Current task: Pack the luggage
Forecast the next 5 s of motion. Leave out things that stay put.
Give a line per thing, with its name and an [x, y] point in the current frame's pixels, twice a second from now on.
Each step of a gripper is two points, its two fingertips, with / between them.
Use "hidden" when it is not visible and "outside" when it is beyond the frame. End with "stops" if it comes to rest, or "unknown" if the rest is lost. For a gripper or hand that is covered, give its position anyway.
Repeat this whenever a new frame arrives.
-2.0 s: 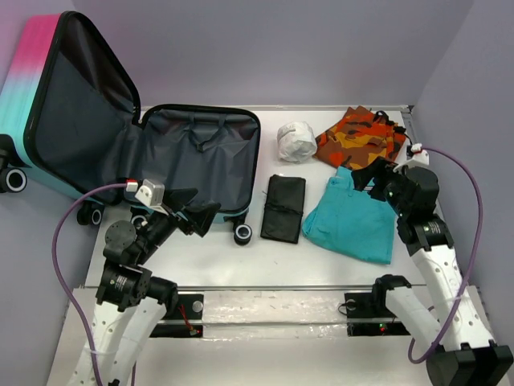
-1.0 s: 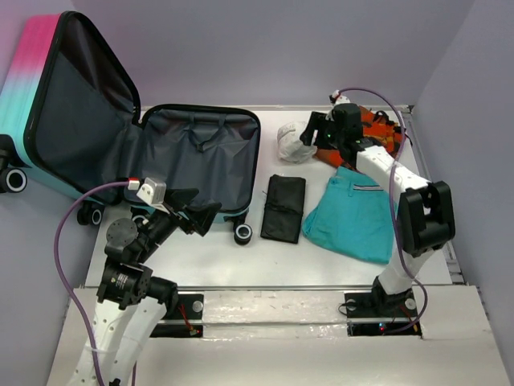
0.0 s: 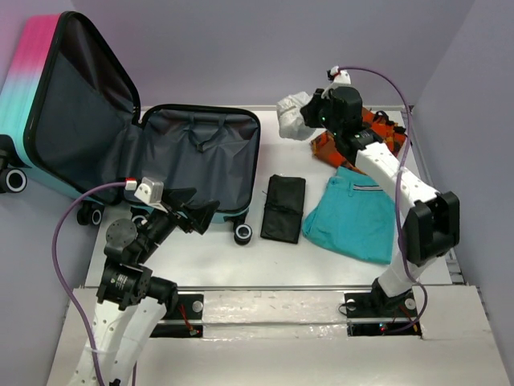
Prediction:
white cloth bundle: [296, 116] [214, 155] [194, 150] stops
black pouch: [284, 209] [284, 209] [284, 209] [282, 208] [281, 205] [282, 205] [266, 180] [225, 134] [176, 171] stops
robot's left gripper: [196, 188]/[218, 199] [190, 187]/[213, 195] [189, 188]/[212, 196] [189, 188]/[212, 196] [189, 188]/[212, 196] [189, 188]/[212, 196] [189, 188]/[212, 196] [187, 187]/[210, 194] [196, 185]/[214, 191] [295, 217]/[314, 225] [303, 226]/[316, 231]
robot's right gripper: [301, 109]/[301, 109] [229, 125]/[248, 121] [300, 191]/[316, 190] [299, 201]/[313, 201] [293, 193]/[304, 194] [292, 191]/[295, 191] [306, 165]/[306, 165] [236, 117]/[238, 116] [279, 139]/[295, 139] [348, 154]/[368, 159] [352, 163]/[373, 167]

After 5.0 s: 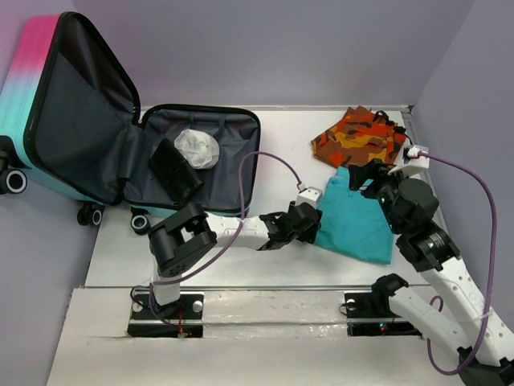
folded teal shorts: [356, 216] [343, 210] [325, 205] [324, 204] [324, 204] [323, 204] [320, 210] [318, 211] [284, 190] [225, 170] [204, 164]
robot's left gripper: [303, 226]/[316, 231] [295, 201]/[296, 201] [284, 183]/[307, 187] [302, 164]/[321, 172] [308, 174]/[324, 184] [311, 174]/[325, 182] [306, 191]/[309, 193] [306, 191]/[307, 191] [302, 152]/[303, 152] [193, 116]/[193, 116] [146, 138]/[172, 126]
robot's right gripper: [352, 163]/[373, 167] [338, 169]/[358, 171] [335, 184]/[345, 186] [329, 221]/[349, 233] [332, 224]/[349, 240] [337, 223]/[340, 227] [338, 229]/[341, 231] [339, 225]/[341, 226] [328, 187]/[331, 188] [246, 147]/[248, 147] [225, 163]/[246, 160]

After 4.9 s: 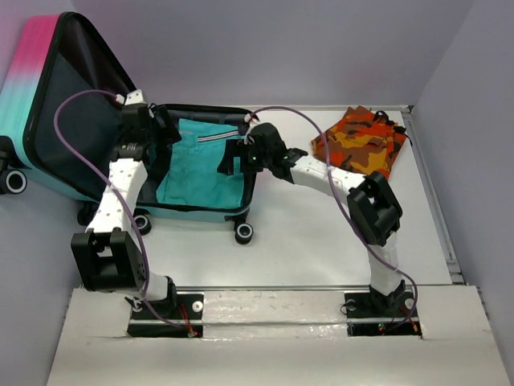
orange camouflage garment: [362, 144] [362, 144] [362, 144] [360, 146] [347, 162] [346, 163] [345, 165] [340, 181] [335, 188] [334, 188] [322, 172]
robot's left gripper: [151, 143]/[176, 133] [204, 132]/[232, 132] [222, 157]/[248, 164] [230, 159]/[255, 168] [256, 169]/[281, 179] [282, 175]/[307, 185] [287, 173]/[312, 182] [291, 152]/[316, 159] [296, 158]/[315, 165] [311, 171]/[322, 174] [315, 173]/[316, 173]
robot's right gripper: [221, 168]/[241, 166] [299, 129]/[317, 132] [343, 163]/[361, 167] [344, 163]/[350, 164] [322, 193]/[335, 196] [374, 175]/[393, 192] [364, 180]/[372, 188] [361, 198]/[362, 199] [355, 209]/[356, 210] stops

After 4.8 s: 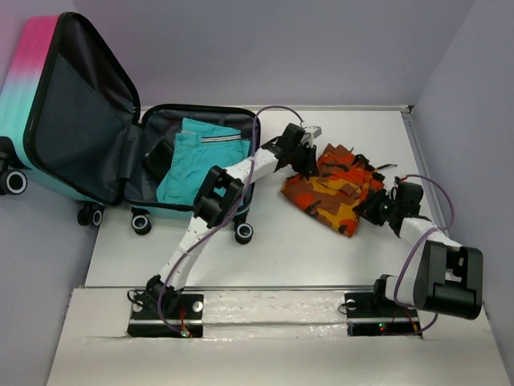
orange camouflage garment: [335, 188] [297, 139] [224, 148] [187, 168] [191, 168] stops
robot's left gripper: [317, 174]/[318, 175] [307, 132]/[308, 133] [168, 125]/[172, 123] [131, 133]/[156, 120] [165, 192]/[168, 190] [151, 201]/[166, 190] [150, 198]/[161, 190] [133, 198]/[153, 186] [154, 192]/[157, 190] [159, 178]/[159, 178] [156, 176]/[156, 176]
robot's right gripper: [353, 208]/[354, 209] [339, 176]/[340, 176] [232, 140]/[233, 141] [212, 170]/[232, 168] [245, 164]/[245, 164] [261, 185]/[261, 185] [264, 191]/[264, 191] [266, 191]/[266, 191] [265, 191]/[265, 191] [259, 198]/[262, 197] [244, 184]/[260, 177]

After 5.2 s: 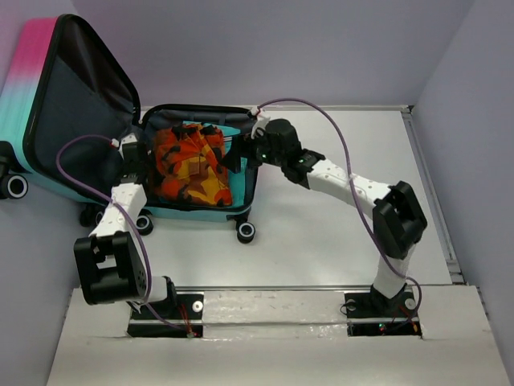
pink and teal suitcase: [119, 137] [119, 137] [119, 137] [119, 137] [119, 137] [119, 137] [150, 135] [196, 147] [205, 151] stops
robot's left gripper: [152, 180]/[155, 178] [155, 184]/[156, 183] [140, 192]/[162, 179] [105, 144]/[131, 125] [70, 224]/[90, 194] [58, 190]/[72, 173] [98, 164]/[99, 163] [248, 167]/[273, 186] [204, 101]/[219, 101] [126, 147]/[128, 146] [119, 163]/[120, 163]
robot's right gripper: [221, 162]/[239, 155] [212, 160]/[213, 160] [217, 153]/[219, 153] [219, 133]/[239, 129] [260, 177]/[276, 170] [263, 193]/[277, 186] [260, 196]/[274, 190] [266, 186]/[283, 183] [298, 183]/[298, 183] [288, 149]/[288, 149] [269, 167]/[269, 167]

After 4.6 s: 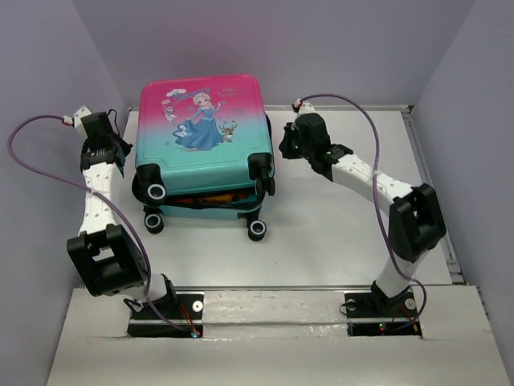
pink and teal suitcase: [205, 151] [205, 152] [206, 153] [227, 151] [269, 148] [269, 149] [267, 148] [264, 147] [260, 155] [253, 159] [249, 158]
robot's left gripper: [120, 150]/[122, 149] [123, 171]/[124, 170] [129, 179]/[129, 179] [159, 179]/[159, 179] [195, 159]/[197, 157] [165, 79]/[174, 72] [201, 103]/[208, 99] [214, 99]/[217, 97] [185, 147]/[186, 145] [188, 193]/[193, 189] [177, 188]/[179, 186]
robot's right gripper: [281, 146]/[281, 146] [268, 166]/[268, 166] [285, 160]/[285, 160] [313, 155]/[313, 155] [354, 146]/[357, 147] [336, 191]/[336, 191] [324, 196]/[324, 196] [320, 186]/[320, 186] [318, 163]/[318, 163] [290, 107]/[310, 111] [323, 131]/[323, 131]

